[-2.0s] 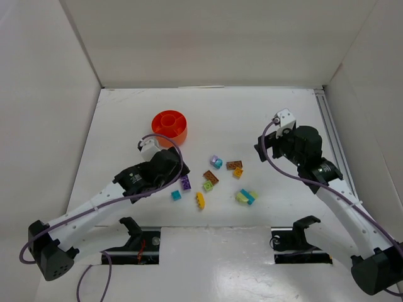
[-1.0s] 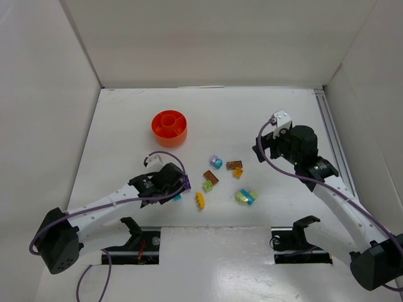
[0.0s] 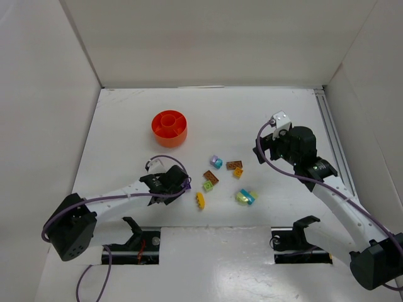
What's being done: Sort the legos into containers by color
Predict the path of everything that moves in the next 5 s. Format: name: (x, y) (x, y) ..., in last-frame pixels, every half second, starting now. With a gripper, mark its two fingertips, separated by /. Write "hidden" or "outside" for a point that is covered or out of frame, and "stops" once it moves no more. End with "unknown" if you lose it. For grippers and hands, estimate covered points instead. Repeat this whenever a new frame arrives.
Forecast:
teal square brick: hidden (172, 191) (174, 189) hidden hidden hidden hidden (158, 126) stops
robot's left gripper: (174, 195)/(180, 191) (165, 192)/(173, 184) (169, 187)/(174, 183) (165, 152)/(169, 147) (145, 119)/(150, 115) (152, 116)/(157, 113) (151, 119)/(160, 114) (142, 127)/(161, 114) (176, 179)/(192, 170) (183, 184)/(194, 178) (181, 171)/(186, 167)
robot's right gripper: (253, 148)/(272, 138) (254, 148)/(272, 138) (255, 148)/(274, 138) (254, 149)/(274, 139) (259, 147)/(279, 138) (262, 146)/(282, 137) (262, 146)/(283, 137) (248, 153)/(267, 140) (253, 152)/(273, 143) (257, 157)/(278, 149) (261, 157)/(283, 149)

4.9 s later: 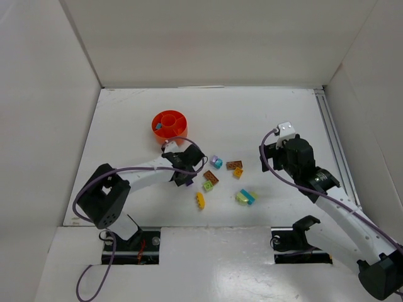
teal square brick: (218, 164) (218, 164) (218, 164) (218, 164) (218, 164) (218, 164) (218, 164) hidden hidden hidden (209, 168)
robot's left gripper: (184, 179)/(189, 176) (154, 132)/(159, 127) (154, 127)/(158, 123) (159, 129)/(163, 124) (161, 131)/(168, 123) (155, 137)/(173, 122) (161, 157)/(180, 147) (165, 161)/(183, 152) (168, 161)/(186, 153) (172, 160)/(190, 153) (195, 163)/(210, 163)
robot's right gripper: (261, 156)/(282, 149) (263, 156)/(285, 150) (269, 154)/(291, 149) (273, 152)/(296, 148) (272, 152)/(295, 148) (247, 156)/(264, 143) (218, 166)/(228, 150) (214, 167)/(220, 156) (212, 164)/(215, 158) (213, 166)/(216, 160) (204, 170)/(205, 162)

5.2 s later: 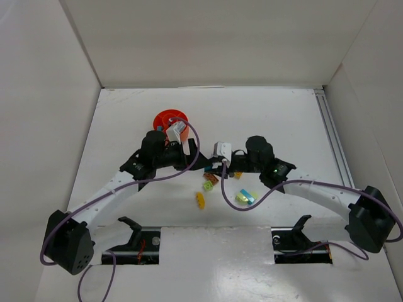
teal square brick: (209, 168) (201, 148) hidden hidden hidden hidden hidden hidden hidden hidden hidden
robot's left gripper: (196, 162)/(210, 162) (153, 154)/(171, 142) (139, 164)/(158, 149) (138, 165)/(156, 149) (137, 164)/(156, 149) (136, 164)/(155, 149) (134, 165)/(153, 149) (131, 165)/(149, 148) (121, 161)/(138, 144) (118, 159)/(135, 141) (118, 158)/(135, 141)
robot's right gripper: (205, 170)/(206, 162) (191, 143)/(194, 135) (168, 130)/(173, 125) (168, 123)/(175, 119) (169, 122)/(176, 119) (169, 123)/(175, 119) (168, 123)/(174, 119) (158, 115)/(164, 110) (154, 117)/(160, 112) (154, 115)/(160, 110) (150, 116)/(156, 111)

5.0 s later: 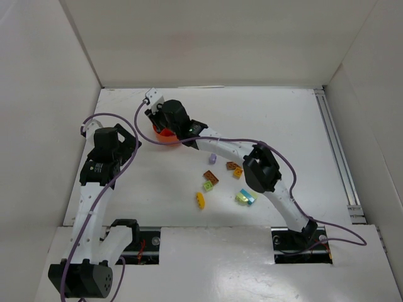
robot's left gripper: (118, 158)/(135, 141) (118, 158)/(136, 141) (120, 158)/(137, 141) (126, 151)/(144, 137) (183, 156)/(204, 155) (203, 156)/(220, 157) (212, 159)/(216, 159) (202, 144)/(206, 144) (168, 127)/(172, 126) stops
robot's right gripper: (150, 116)/(156, 111) (154, 121)/(159, 116) (152, 122)/(161, 113) (169, 106)/(184, 93) (242, 137)/(263, 130) (273, 144)/(296, 143) (280, 148)/(303, 149) (280, 148)/(304, 149) (281, 149)/(305, 149) stops

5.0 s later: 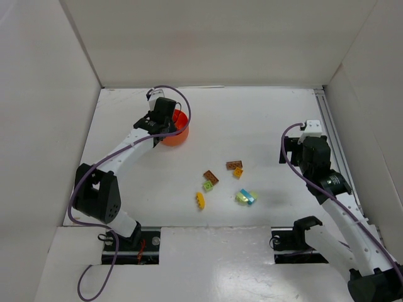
yellow-orange square brick: (238, 172) (238, 172) (238, 172) (238, 172) (238, 172) (238, 172) hidden hidden hidden (179, 120) hidden
robot's left gripper: (165, 128)/(169, 126) (166, 128)/(169, 127) (165, 129)/(172, 127) (159, 133)/(180, 127) (167, 150)/(189, 145) (174, 175)/(195, 170) (171, 175)/(192, 169) (168, 172)/(189, 165) (147, 167)/(165, 153) (137, 174)/(153, 158) (139, 172)/(155, 157)
robot's right gripper: (283, 149)/(308, 148) (284, 148)/(308, 148) (283, 149)/(307, 148) (273, 150)/(296, 145) (245, 169)/(262, 158) (235, 175)/(251, 166) (233, 176)/(245, 170) (233, 172)/(240, 169) (205, 137)/(211, 131) (179, 121)/(184, 116) (180, 123)/(184, 118)

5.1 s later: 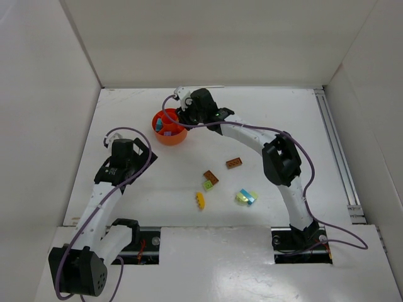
long yellow curved brick: (200, 200) (200, 200) (200, 200) (200, 200) (200, 200) (198, 176) (195, 140) hidden hidden hidden hidden
robot's left gripper: (139, 172)/(155, 156) (142, 171)/(158, 156) (155, 170)/(173, 159) (189, 192)/(205, 188) (195, 198)/(201, 196) (200, 182)/(205, 181) (184, 114)/(188, 112) (178, 109)/(182, 108) (178, 112)/(182, 110) (177, 114)/(181, 113) (175, 115)/(183, 112)
robot's right gripper: (180, 123)/(185, 118) (179, 125)/(188, 115) (196, 125)/(208, 114) (242, 145)/(258, 137) (255, 147)/(272, 141) (259, 149)/(277, 143) (265, 145)/(283, 140) (272, 143)/(291, 138) stops

